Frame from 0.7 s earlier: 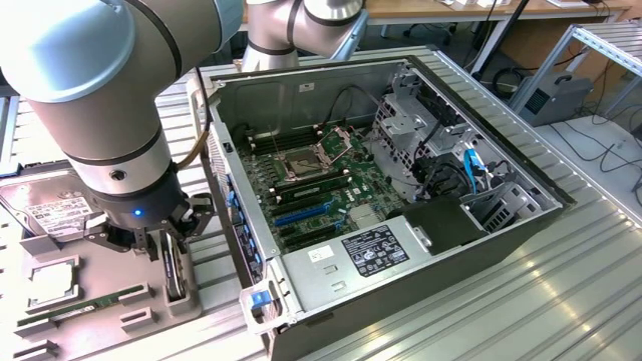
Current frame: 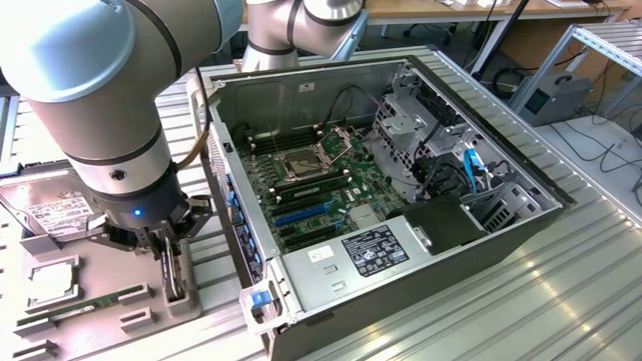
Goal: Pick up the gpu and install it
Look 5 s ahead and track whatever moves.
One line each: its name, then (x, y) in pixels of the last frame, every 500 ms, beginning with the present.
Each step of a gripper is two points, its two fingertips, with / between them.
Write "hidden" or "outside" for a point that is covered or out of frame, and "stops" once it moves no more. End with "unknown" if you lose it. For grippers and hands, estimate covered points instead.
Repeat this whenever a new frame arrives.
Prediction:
graphics card: (170, 252) (170, 252) (169, 249) (166, 242) (161, 229) (151, 209) (142, 188) (133, 167) (127, 152) (135, 148) (155, 145)
gripper: (178, 246)/(164, 249) (177, 246)/(164, 249) (177, 244)/(163, 248) (174, 237)/(160, 241) (170, 229)/(156, 232) (165, 214)/(149, 217) (154, 186)/(137, 190) (144, 161)/(125, 164) (135, 135)/(114, 138) (134, 134)/(113, 138) (157, 130)/(137, 133)

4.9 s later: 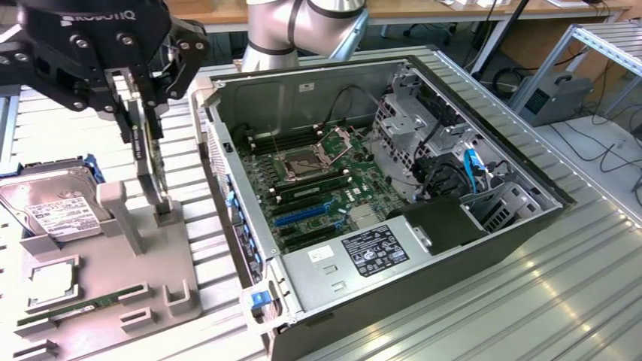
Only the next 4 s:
graphics card: (145, 146) (195, 139) (245, 131) (292, 122) (330, 116) (352, 111) (373, 106) (388, 102) (408, 98)
gripper: (149, 132)/(128, 135) (198, 123)/(180, 126) (249, 113)/(232, 116) (293, 106)/(278, 108) (334, 99)/(320, 101) (356, 95)/(342, 97) (378, 91)/(366, 93) (397, 87)/(385, 89) (419, 83)/(408, 85)

